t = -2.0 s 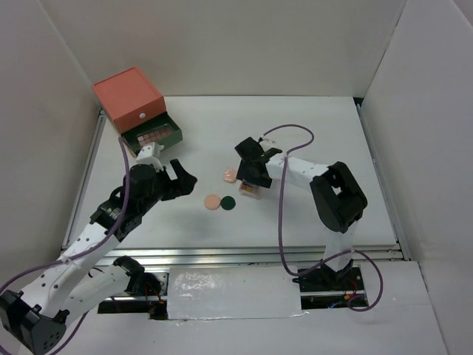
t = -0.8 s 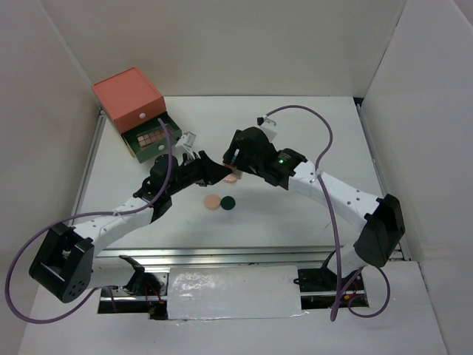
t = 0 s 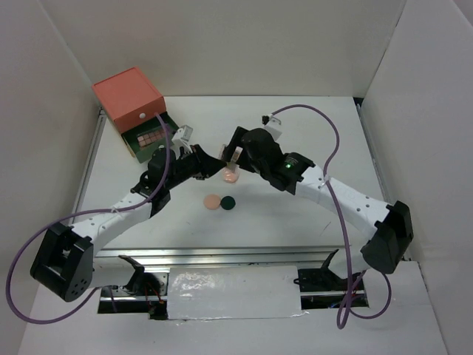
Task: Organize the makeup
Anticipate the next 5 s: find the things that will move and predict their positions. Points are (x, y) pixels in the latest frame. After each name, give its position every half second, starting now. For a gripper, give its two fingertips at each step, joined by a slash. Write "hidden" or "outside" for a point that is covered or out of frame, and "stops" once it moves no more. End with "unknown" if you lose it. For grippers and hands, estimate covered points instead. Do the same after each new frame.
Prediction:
small colorful eyeshadow palette: (230, 158) (187, 127) (166, 126) (158, 128) (153, 132) (152, 134) (152, 137) (151, 138) (146, 133) (141, 126) hidden
green drawer: (152, 138) (152, 138) (152, 138) (152, 138) (152, 138) (152, 138) (152, 138) (152, 137) (149, 133) (144, 126) (140, 121)
robot's left gripper: (223, 162)/(225, 162) (180, 122)/(183, 122) (161, 115)/(164, 116) (155, 129)/(157, 130) (148, 133)/(156, 135) (147, 133)/(155, 135) (145, 125)/(159, 128) (185, 144)/(185, 144) (166, 144)/(166, 144) (158, 139)/(158, 139) (153, 132)/(153, 132)
robot's right gripper: (225, 151)/(249, 161) (248, 147)/(273, 156) (252, 165)/(276, 168) (252, 169)/(276, 169) (252, 169)/(276, 170) (250, 168)/(274, 169) (249, 168)/(273, 169) (253, 170)/(277, 171) (254, 169)/(278, 170) (251, 172)/(276, 172) (247, 174)/(272, 174)

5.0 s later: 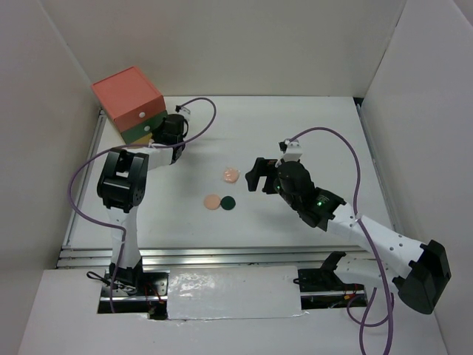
yellow drawer: (146, 134) (145, 133) (145, 133) (145, 133) (145, 134) (146, 134) (149, 136) (155, 140) (162, 144) stops
robot's left gripper: (153, 132)/(153, 132) (153, 137)/(156, 138) (151, 141)/(157, 145) (148, 138)/(153, 142) (150, 137)/(154, 141) (150, 137)/(153, 139) (154, 138)/(156, 141) (162, 145)/(164, 147) (171, 151)/(173, 153) (172, 140)/(184, 149) (190, 146)/(212, 151)
robot's right gripper: (247, 174)/(271, 174) (246, 175)/(270, 174) (246, 175)/(270, 174) (245, 176)/(269, 175) (244, 177)/(268, 175) (243, 177)/(267, 175) (243, 177)/(267, 175) (245, 175)/(268, 173) (246, 173)/(270, 172) (246, 173)/(270, 172) (261, 167)/(284, 167)

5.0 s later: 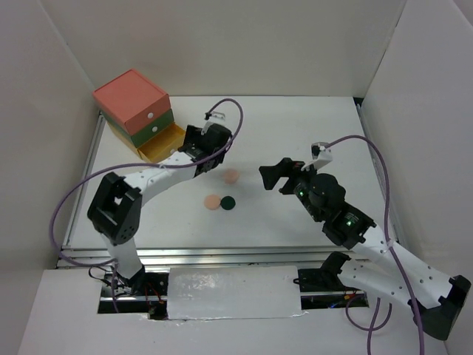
robot's left gripper: (190, 147)/(212, 151) (201, 204)/(223, 206) (195, 199)/(215, 198) (206, 201)/(207, 201) (175, 135)/(175, 134) (159, 133)/(163, 131) (152, 146)/(170, 137) (203, 160)/(226, 158) (221, 202)/(240, 205) (224, 200)/(226, 201) (175, 140)/(180, 138)
robot's right gripper: (261, 167)/(284, 167) (258, 169)/(282, 171) (254, 172)/(278, 174) (254, 173)/(278, 174) (241, 177)/(265, 178) (232, 183)/(256, 182) (232, 184)/(256, 182) (247, 173)/(272, 175) (263, 167)/(288, 173) stops

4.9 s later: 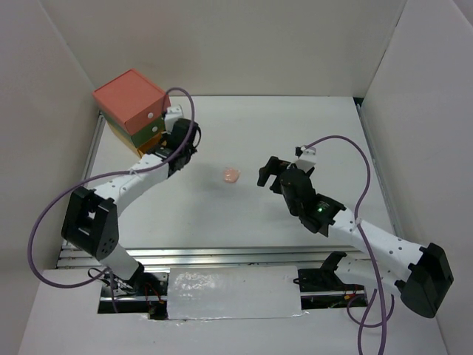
yellow drawer: (163, 145) (163, 145) (163, 145) (163, 145) (163, 145) (163, 145) (163, 145) (163, 145) (163, 145) (161, 142) (149, 135)
robot's left gripper: (182, 147)/(187, 145) (161, 138)/(170, 136) (155, 140)/(176, 135) (222, 158)/(242, 161) (229, 174)/(235, 174) (218, 162)/(218, 162) (168, 126)/(168, 126) (157, 127)/(170, 129) (182, 135)/(182, 135) (173, 153)/(173, 153) (157, 147)/(157, 147)

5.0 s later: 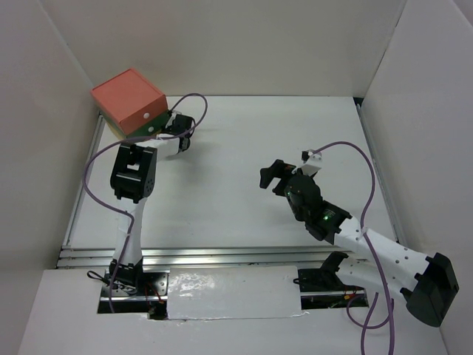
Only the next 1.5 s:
robot's left gripper: (157, 147)/(157, 147) (161, 149)/(180, 153) (154, 152)/(179, 144) (96, 181)/(122, 169)
robot's right gripper: (262, 169)/(286, 174) (262, 169)/(285, 175) (274, 158)/(298, 164) (301, 163)/(325, 168)

